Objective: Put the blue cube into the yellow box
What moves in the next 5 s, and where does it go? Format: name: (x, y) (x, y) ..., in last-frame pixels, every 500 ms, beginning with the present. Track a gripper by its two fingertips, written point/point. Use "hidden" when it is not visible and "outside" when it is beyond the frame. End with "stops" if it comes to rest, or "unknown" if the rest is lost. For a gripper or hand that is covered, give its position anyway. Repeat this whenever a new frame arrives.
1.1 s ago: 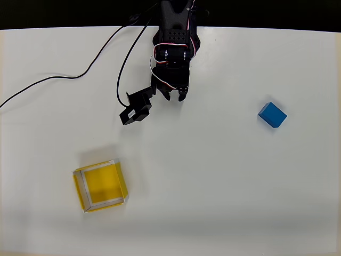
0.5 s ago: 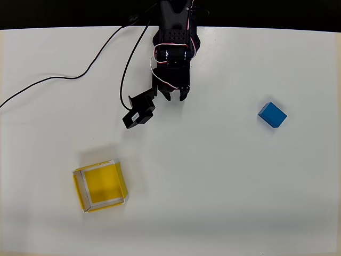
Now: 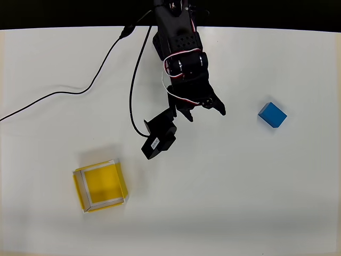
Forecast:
blue cube: (272, 115) (272, 115) (272, 115) (272, 115) hidden hidden (241, 152) (190, 168) (138, 185) (97, 197) (98, 190)
gripper: (192, 121)/(219, 118) (224, 148)/(252, 137) (265, 136)/(289, 120) (268, 123)/(290, 108) (268, 124)/(285, 113) (265, 122)/(276, 114) (232, 164)/(245, 158) (142, 179)/(158, 179) (100, 191)/(116, 195) (87, 201)/(102, 205) (91, 191)/(104, 196)

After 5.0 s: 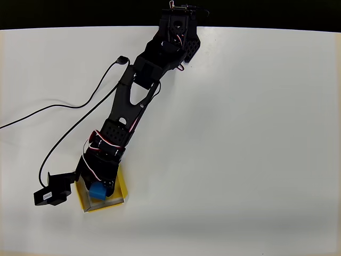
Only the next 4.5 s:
blue cube: (98, 190) (93, 186) stops
gripper: (91, 191)/(104, 196) (80, 186)/(99, 195) (95, 212)/(119, 218) (156, 184)/(178, 184) (169, 159)/(189, 158) (173, 139)/(189, 137) (170, 121)/(175, 120) (169, 100)/(169, 100) stops

